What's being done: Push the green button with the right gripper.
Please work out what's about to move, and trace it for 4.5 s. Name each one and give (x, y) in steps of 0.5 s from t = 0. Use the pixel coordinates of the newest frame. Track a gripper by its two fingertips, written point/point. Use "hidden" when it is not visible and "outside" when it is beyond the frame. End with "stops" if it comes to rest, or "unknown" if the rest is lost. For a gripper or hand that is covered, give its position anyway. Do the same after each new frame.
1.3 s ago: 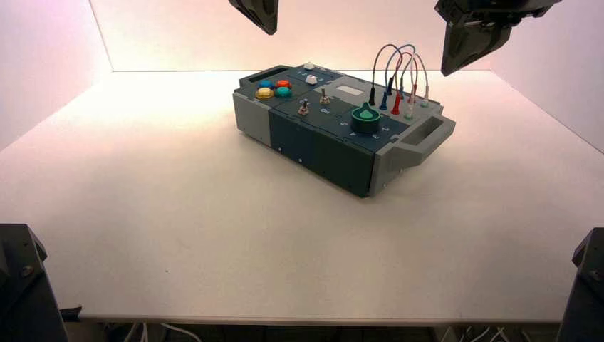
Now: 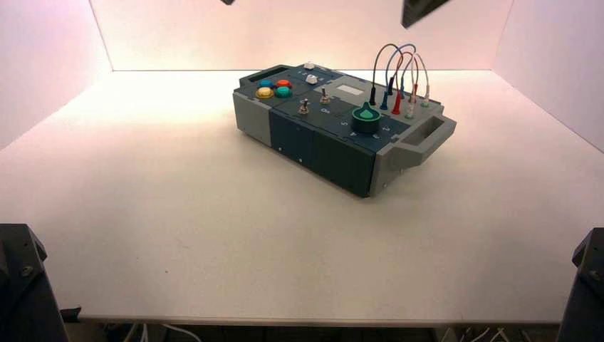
robot's right gripper: (414, 21)/(414, 21) (368, 18)/(368, 18) (330, 41)/(330, 41) (302, 58)/(302, 58) (291, 67)/(291, 67) (285, 82)/(285, 82) (285, 83)/(285, 83) (289, 71)/(289, 71) (302, 57)/(302, 57) (312, 61)/(312, 61)

